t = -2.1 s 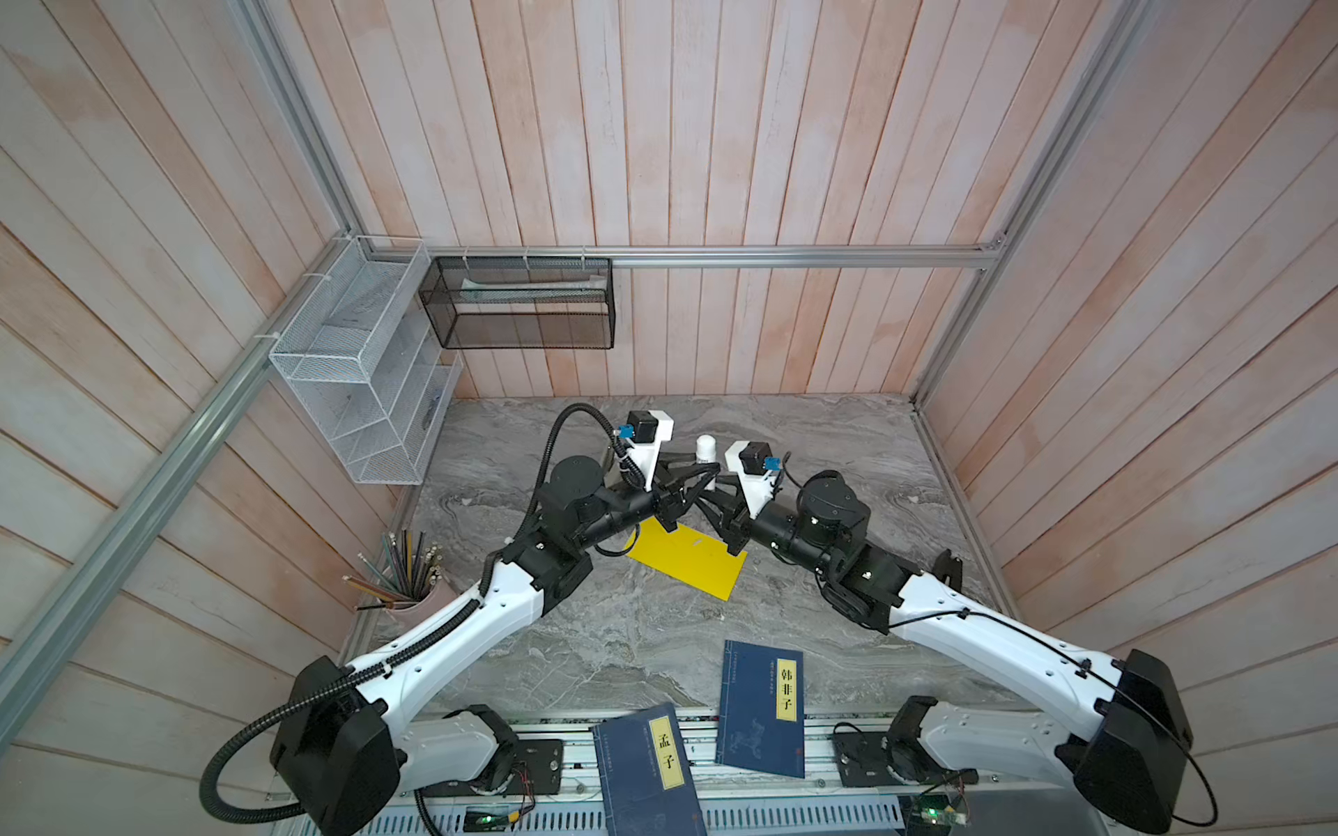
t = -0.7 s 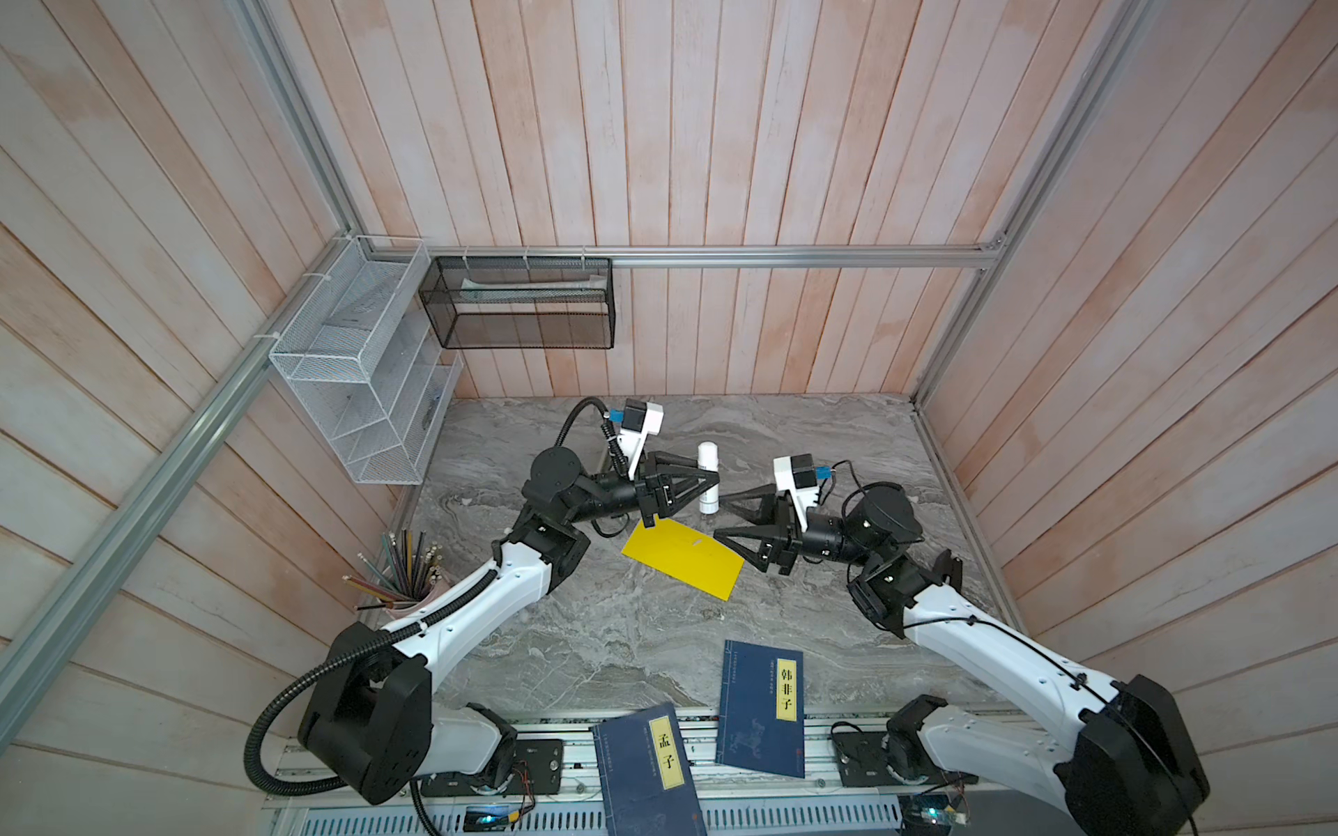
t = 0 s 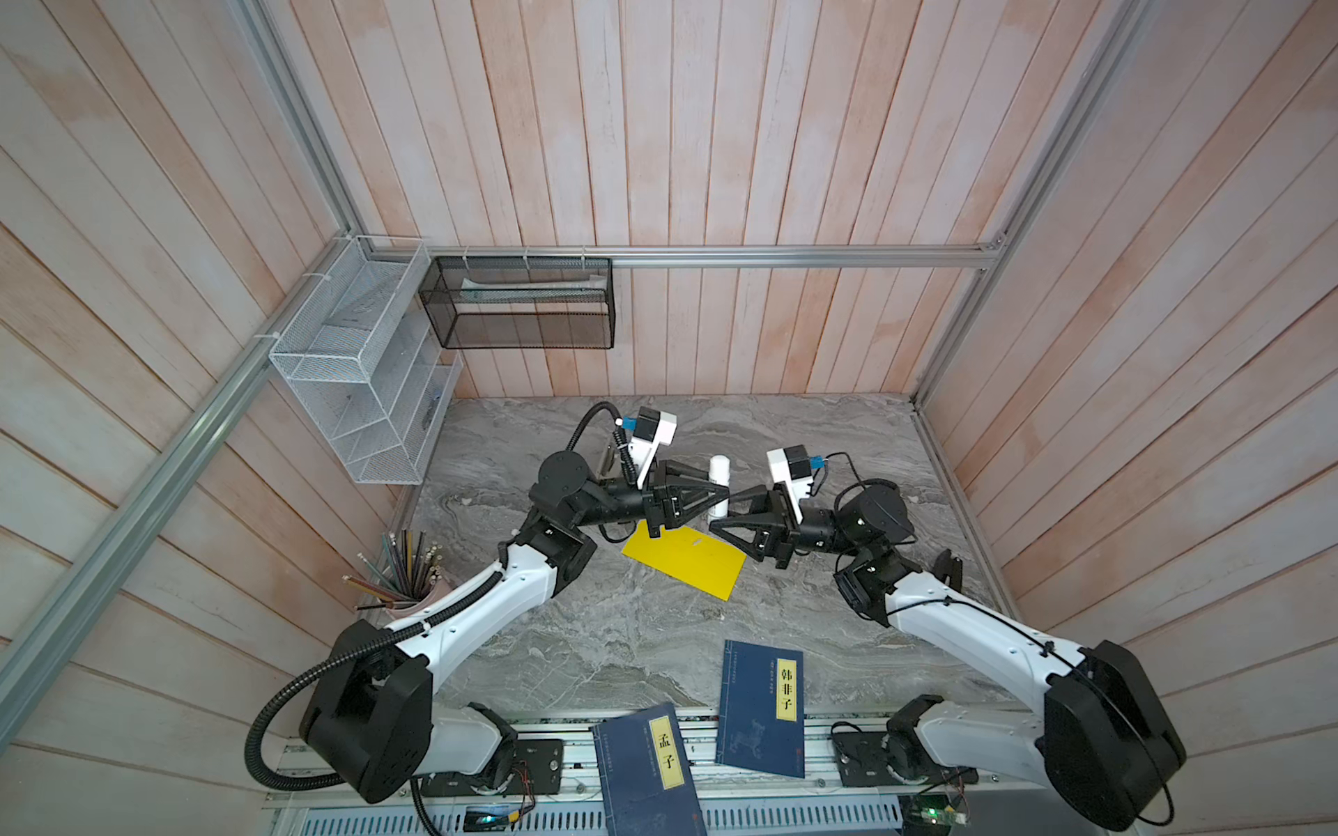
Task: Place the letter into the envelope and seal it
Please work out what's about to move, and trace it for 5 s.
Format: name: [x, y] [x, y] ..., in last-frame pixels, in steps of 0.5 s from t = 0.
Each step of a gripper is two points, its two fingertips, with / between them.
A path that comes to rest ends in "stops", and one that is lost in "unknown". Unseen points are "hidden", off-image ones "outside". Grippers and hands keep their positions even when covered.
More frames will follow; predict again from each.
white glue stick: [719, 489] [719, 491] [719, 491] [716, 485] [707, 468] [689, 453] [679, 451] [694, 469] [702, 476] stops
robot's left gripper: [726, 482]/[727, 491] [726, 483]/[728, 492] [725, 484]/[727, 493] [725, 484]/[726, 493] [711, 462]/[719, 471] [693, 445]/[704, 451] [668, 438]/[679, 443] [702, 461]/[707, 469] [708, 467]/[711, 476] stops
robot's right gripper: [711, 524]/[709, 506] [709, 523]/[707, 510] [709, 529]/[707, 512] [707, 524]/[706, 514] [695, 498]/[700, 488] [681, 476]/[693, 468] [697, 491]/[724, 462] [703, 526]/[707, 497] [700, 525]/[700, 500] [698, 517]/[698, 504] [698, 514]/[698, 503]

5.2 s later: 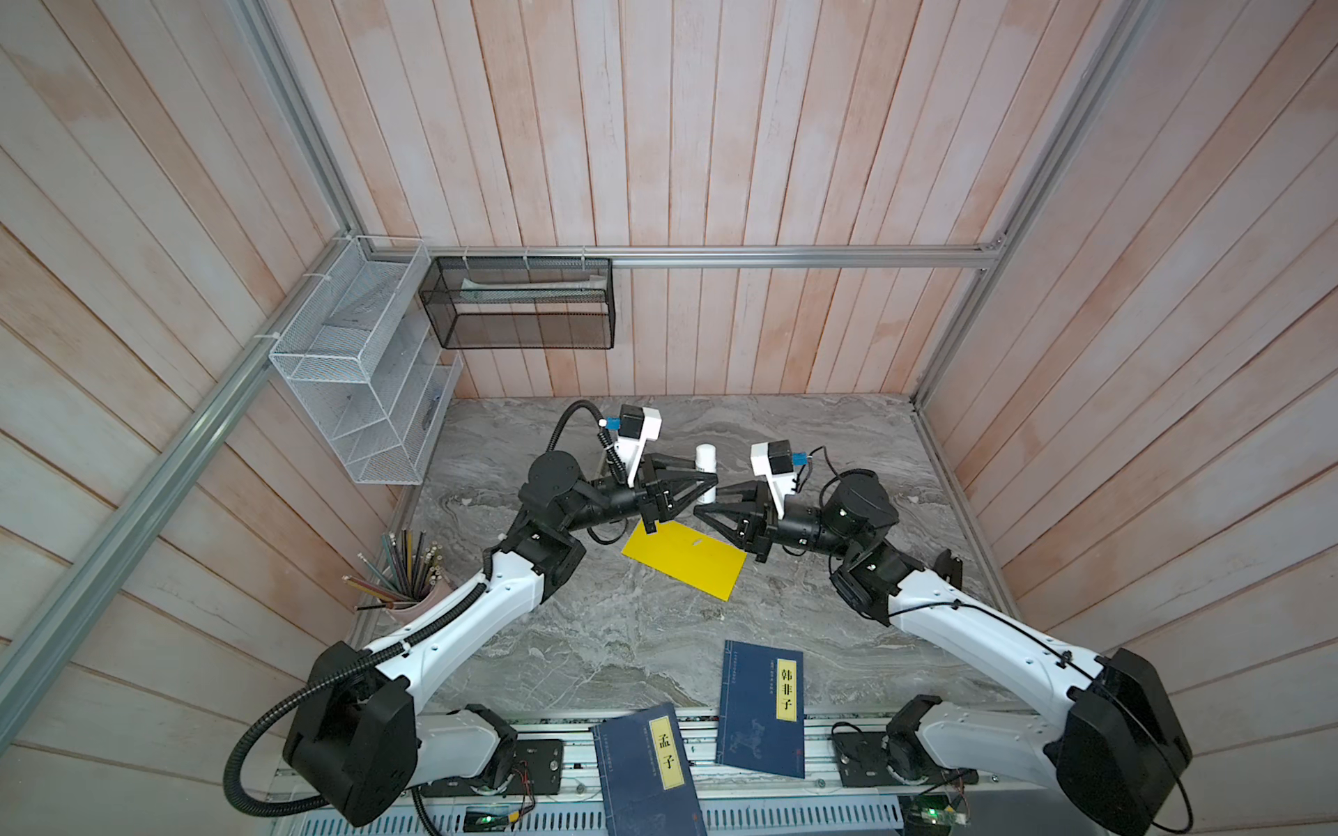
white glue stick: [705, 477] [696, 456] [684, 451] [676, 453] [681, 462] [694, 477] [705, 490] [707, 492] [707, 487] [703, 475] [695, 464]
robot's left gripper: [711, 468]/[715, 477] [698, 448]/[707, 456] [686, 444]/[696, 451] [676, 442]/[687, 448] [688, 455]/[697, 462] [705, 467]/[709, 476] [712, 479]/[714, 488] [714, 483]/[715, 492] [713, 479]/[716, 488] [707, 466]/[715, 475] [694, 452]/[704, 459]
robot's right gripper: [696, 507]/[698, 496] [684, 484]/[694, 474] [676, 477]/[690, 469] [658, 500]/[698, 471] [717, 502]/[743, 474] [709, 529]/[718, 498] [701, 533]/[703, 511] [700, 526]/[701, 514] [702, 519]/[704, 509] [702, 505]/[708, 496] [695, 495]/[703, 488]

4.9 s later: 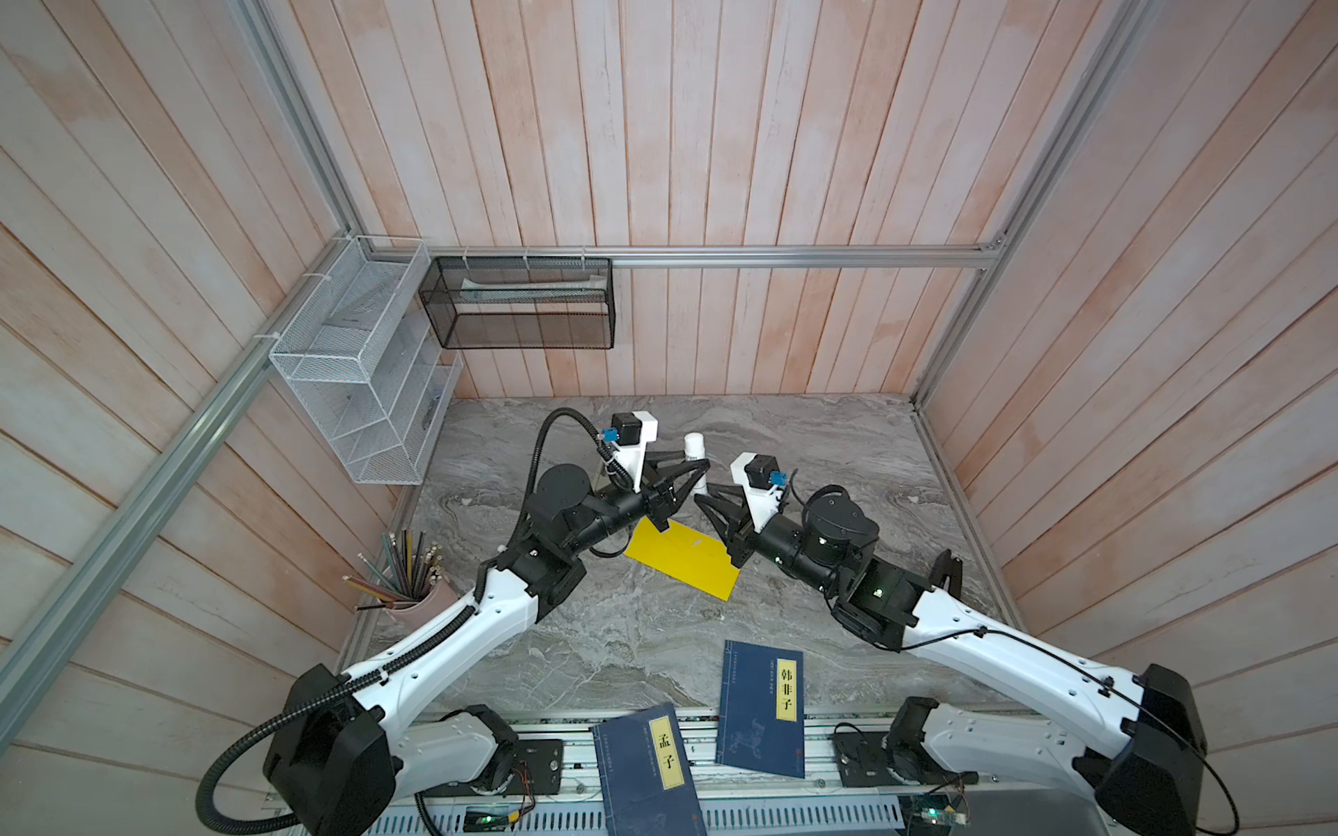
white glue stick: [696, 464] [690, 464] [690, 485] [690, 513] [690, 535] stops
robot's left gripper: [698, 455]/[707, 463] [691, 453]/[701, 461] [693, 475]/[703, 484] [695, 513]/[704, 523] [693, 527]/[702, 537] stops
robot's right gripper: [696, 496]/[704, 488] [711, 492]/[731, 475] [798, 465]/[822, 463] [797, 512]/[816, 514] [807, 519]/[826, 522] [808, 526]/[823, 528] [803, 536]/[821, 538] stops

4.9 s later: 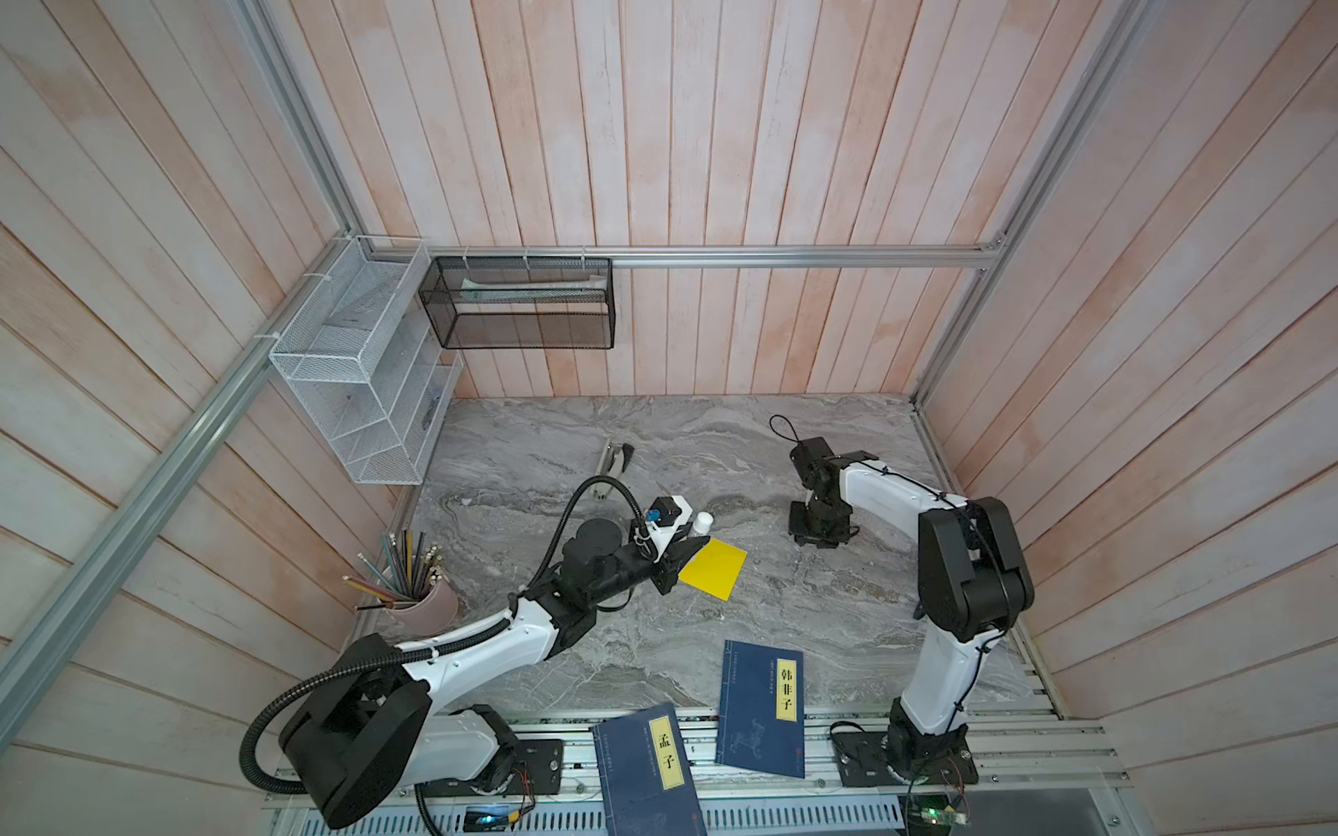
white glue stick: [694, 535] [694, 535] [695, 540] [705, 540] [726, 519] stops
clear glue stick cap: [801, 545] [801, 545] [797, 510] [781, 487] [764, 498] [752, 500] [748, 503] stops
robot's left gripper: [699, 527]/[707, 538] [699, 527]/[707, 538] [697, 539]/[705, 550] [712, 530]/[719, 541] [736, 506]/[744, 518] stops
robot's right gripper: [802, 543]/[817, 546] [803, 544]/[816, 546] [800, 499]/[813, 501] [778, 484]/[790, 485] [763, 494]/[776, 494] [752, 498]/[764, 499] [747, 502]/[759, 502] stops

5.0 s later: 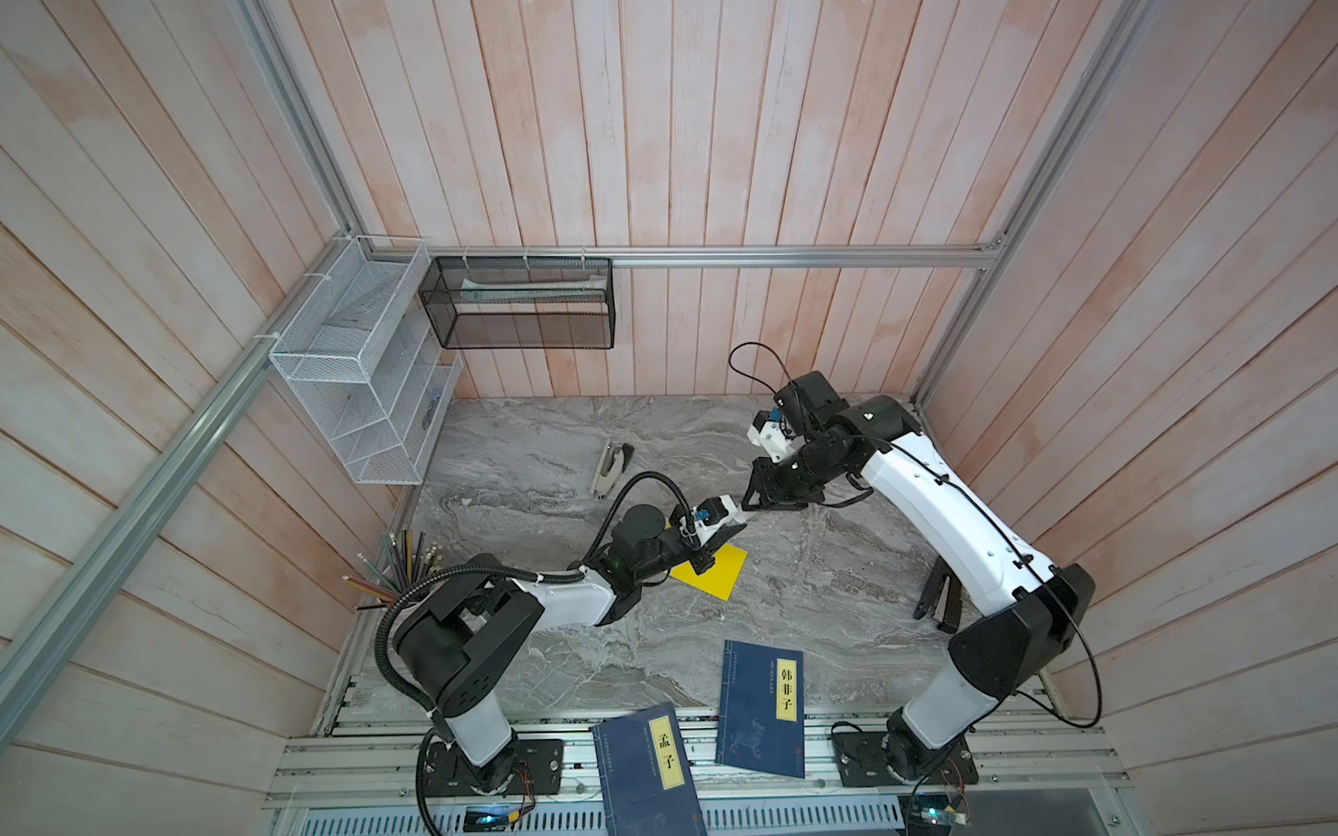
white glue stick: [725, 525] [725, 525] [725, 525] [725, 526] [724, 525] [720, 521] [718, 516] [717, 510] [697, 507] [663, 504] hidden
clear glue stick cap: [744, 508] [744, 508] [743, 510] [741, 513] [738, 513] [735, 509] [733, 503] [732, 496] [708, 491] [669, 486] hidden
robot's left gripper: [737, 512]/[744, 525] [738, 512]/[745, 524] [738, 513]/[745, 525] [737, 515]/[744, 527] [734, 517]/[741, 529] [733, 511]/[740, 523] [737, 508]/[745, 521] [731, 503]/[739, 516] [700, 491]/[710, 502] [660, 495]/[673, 503] [624, 507]/[637, 511]
robot's right gripper: [744, 507]/[756, 507] [744, 505]/[757, 506] [742, 510]/[755, 510] [737, 514]/[751, 514] [734, 516]/[747, 515] [723, 516]/[741, 516] [720, 483]/[750, 481] [751, 441]/[783, 443] [784, 467]/[811, 471] [788, 484]/[814, 485] [792, 481]/[818, 481]

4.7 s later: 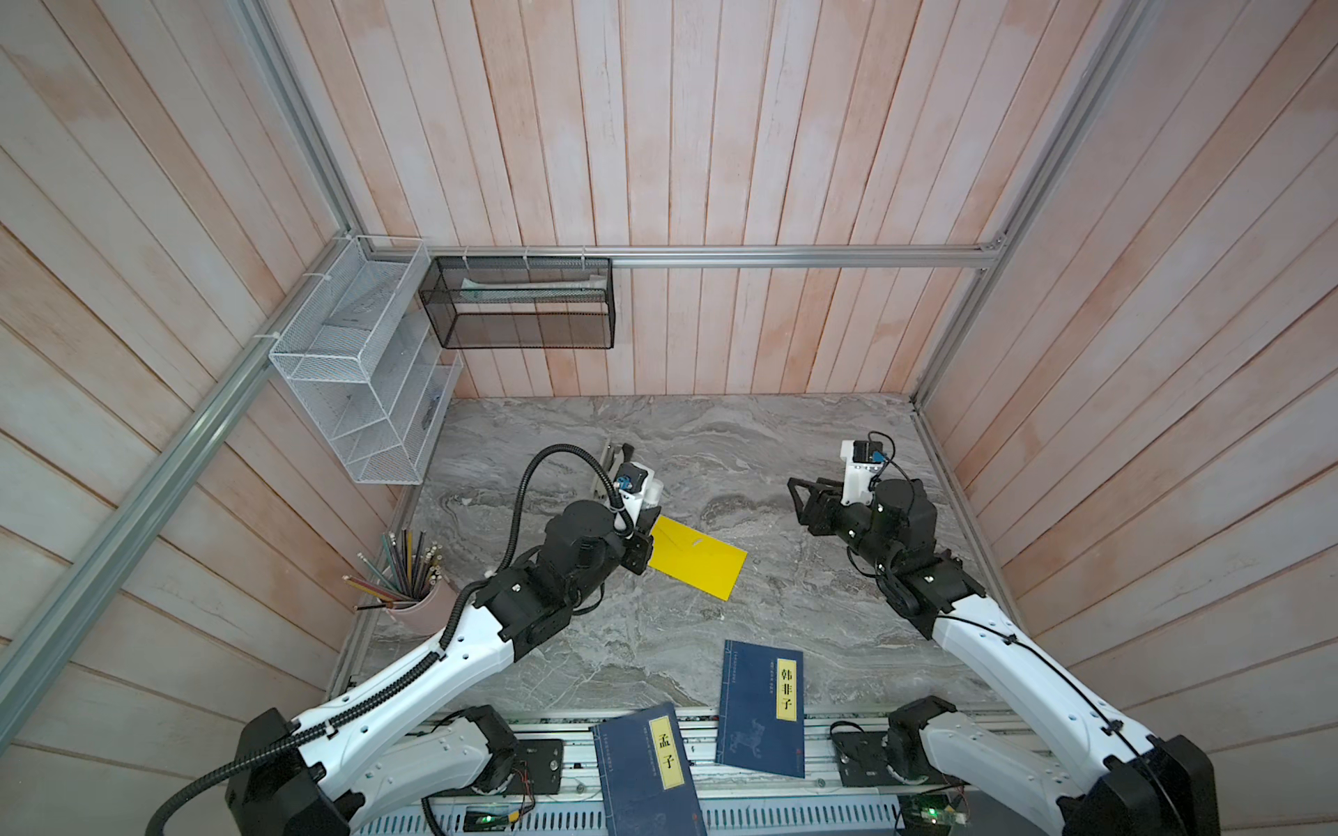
white glue stick: [650, 506] hidden hidden hidden [596, 570] stops
clear glue stick cap: [654, 487] hidden hidden hidden hidden hidden hidden hidden [596, 556] stops
robot's left gripper: [645, 503]/[658, 510] [611, 515]/[625, 517] [599, 540]/[612, 540] [596, 559]/[608, 559] [593, 565]/[605, 566] [589, 569]/[602, 570] [586, 569]/[605, 570] [576, 548]/[620, 549] [518, 498]/[570, 490] [467, 522]/[520, 503] [463, 530]/[516, 513]
robot's right gripper: [791, 480]/[817, 481] [794, 485]/[820, 485] [804, 481]/[831, 481] [805, 486]/[832, 486] [806, 486]/[834, 486] [806, 486]/[834, 486] [807, 487]/[834, 487] [806, 488]/[834, 487] [836, 491]/[869, 493] [877, 501]/[916, 510] [868, 523]/[909, 530]

